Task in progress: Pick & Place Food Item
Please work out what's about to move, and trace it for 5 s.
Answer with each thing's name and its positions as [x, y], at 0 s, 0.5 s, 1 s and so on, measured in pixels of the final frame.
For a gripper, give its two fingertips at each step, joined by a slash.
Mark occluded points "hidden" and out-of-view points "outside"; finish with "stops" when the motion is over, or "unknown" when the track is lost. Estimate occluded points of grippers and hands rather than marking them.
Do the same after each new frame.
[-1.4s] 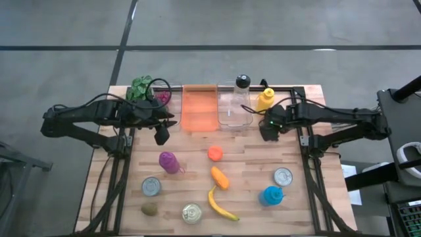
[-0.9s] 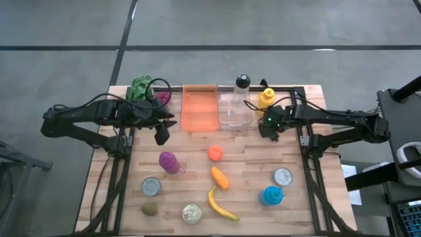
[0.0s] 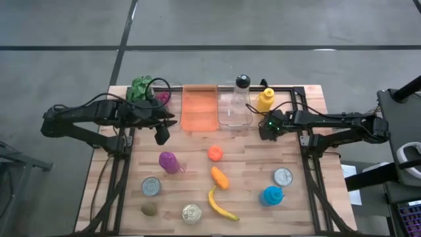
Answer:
dark grape bunch: [270, 133] [270, 133] [270, 133] [270, 133] [270, 133] [270, 133] [266, 129] [262, 124] [255, 119] [241, 115] [225, 116]
robot's left gripper: [175, 116]/[177, 121] [176, 116]/[178, 121] [176, 116]/[178, 121] [176, 116]/[178, 121] [176, 116]/[178, 121] [176, 116]/[178, 121] [176, 116]/[178, 121] [176, 116]/[178, 121] [176, 116]/[178, 121] [188, 115]/[190, 120] [204, 117]/[205, 123]
robot's right gripper: [269, 132]/[273, 130] [270, 129]/[274, 128] [272, 129]/[273, 128] [270, 129]/[275, 128] [270, 130]/[274, 129] [271, 130]/[271, 130] [268, 127]/[268, 127] [268, 122]/[268, 122] [260, 117]/[260, 117] [249, 111]/[249, 111] [231, 114]/[231, 114]

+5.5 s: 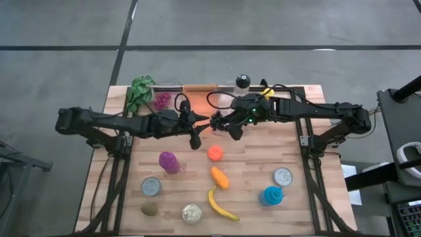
dark grape bunch: [217, 120] [213, 120] [213, 120] [213, 120] [213, 120] [195, 112] [177, 104] [170, 101] stops
robot's left gripper: [210, 119]/[212, 124] [211, 120]/[213, 126] [211, 119]/[213, 124] [212, 120]/[212, 120] [212, 120]/[212, 120] [205, 110]/[205, 110] [181, 91]/[181, 91] [171, 92]/[171, 92] [172, 97]/[172, 97] [169, 96]/[173, 96] [168, 93]/[175, 94]
robot's right gripper: [223, 120]/[223, 119] [219, 118]/[219, 118] [219, 118]/[219, 118] [219, 119]/[219, 119] [218, 120]/[219, 118] [221, 117]/[224, 110] [227, 113]/[230, 106] stops

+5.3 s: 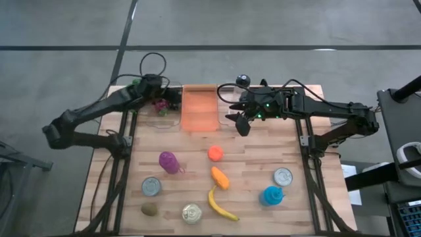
silver can with blue label: [283, 176] [283, 176] [283, 176] [283, 176] [283, 176] [283, 176] [278, 173] [269, 168] [251, 161] [239, 158] [237, 158]
robot's left gripper: [168, 90]/[173, 91] [174, 101]/[177, 103] [180, 109]/[182, 112] stops
robot's right gripper: [226, 116]/[229, 108] [239, 116]/[241, 112] [265, 127]/[265, 127] [287, 159]/[287, 159] [283, 170]/[283, 170] [282, 173]/[282, 173] [282, 170]/[282, 170] [270, 162]/[270, 162] [249, 155]/[249, 155] [236, 153]/[236, 153] [246, 154]/[246, 154]

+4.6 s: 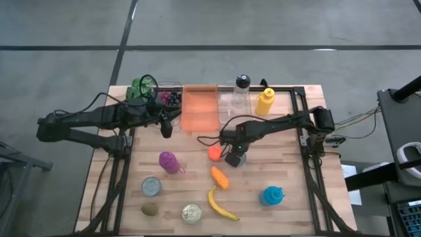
robot's right gripper: [237, 153]/[237, 153] [248, 155]/[248, 154] [247, 156]/[247, 156] [245, 156]/[245, 156] [246, 156]/[246, 156] [246, 156]/[246, 156] [246, 156]/[246, 156] [246, 156]/[246, 156] [248, 156]/[248, 156] stops

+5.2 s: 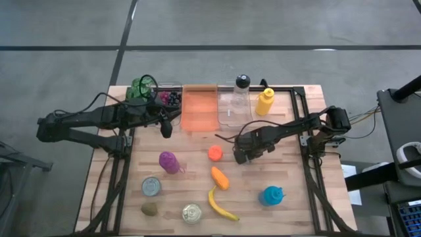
robot's right gripper: [251, 157]/[251, 157] [253, 159]/[253, 159] [253, 158]/[253, 158] [252, 148]/[252, 148] [249, 151]/[249, 151] [246, 154]/[246, 154] [244, 157]/[244, 157] [243, 152]/[243, 152] stops

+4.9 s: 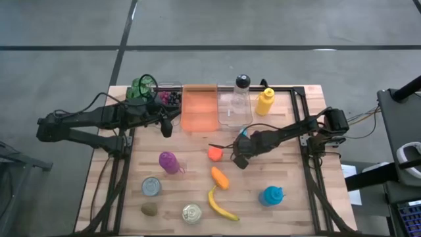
robot's left gripper: [179, 108]/[182, 112] [179, 108]/[182, 112] [179, 108]/[181, 112] [179, 109]/[181, 112] [182, 118]/[183, 123] stops
robot's right gripper: [244, 151]/[244, 151] [250, 150]/[250, 150] [249, 147]/[249, 147] [246, 146]/[246, 146] [243, 147]/[249, 145] [242, 148]/[250, 144] [239, 147]/[247, 145] [240, 142]/[248, 139] [233, 140]/[244, 137] [235, 142]/[250, 138] [235, 140]/[250, 138]

